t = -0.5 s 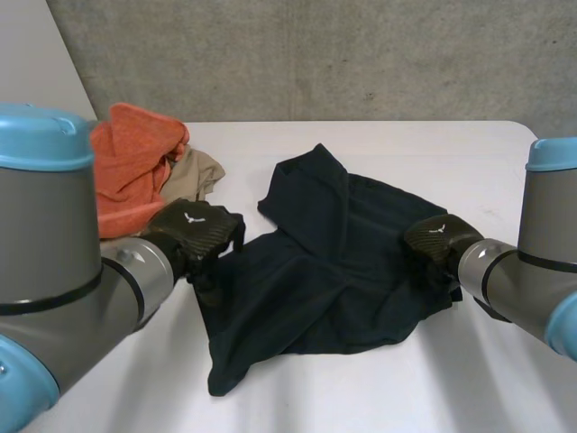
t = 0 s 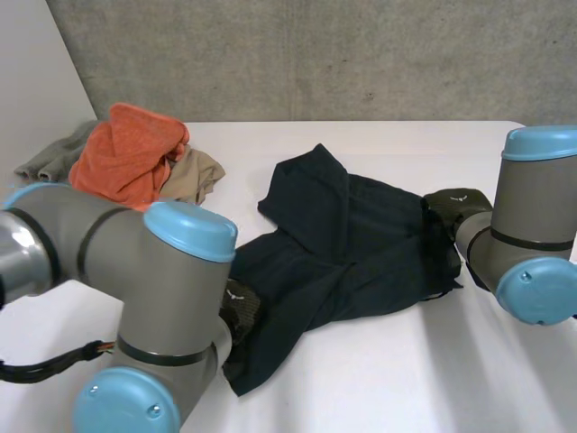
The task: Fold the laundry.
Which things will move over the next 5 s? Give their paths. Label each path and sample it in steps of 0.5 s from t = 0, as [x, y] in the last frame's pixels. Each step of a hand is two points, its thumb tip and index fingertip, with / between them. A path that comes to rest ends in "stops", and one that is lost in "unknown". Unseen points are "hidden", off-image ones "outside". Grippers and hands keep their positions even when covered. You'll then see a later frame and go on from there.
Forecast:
black shorts: [325, 260] [322, 258] [320, 256] [320, 254] [326, 254] [331, 252] [328, 247] [335, 131] [325, 114] [321, 240] [330, 290]
left robot hand: [236, 347]/[242, 332] [228, 307]/[235, 293] [220, 266]/[228, 254] [218, 278]/[227, 264] [235, 303]/[246, 286] [231, 284]/[242, 269] [237, 276]/[247, 262] outside outside [216, 293]/[231, 271] [221, 338]/[240, 305]
right robot hand: [437, 254]/[427, 235] [427, 271]/[415, 251] [416, 288]/[403, 268] [413, 282]/[398, 263] [429, 282]/[404, 241] [440, 297]/[406, 233] [412, 292]/[394, 259] outside outside [429, 288]/[409, 266] [458, 331]/[427, 299]

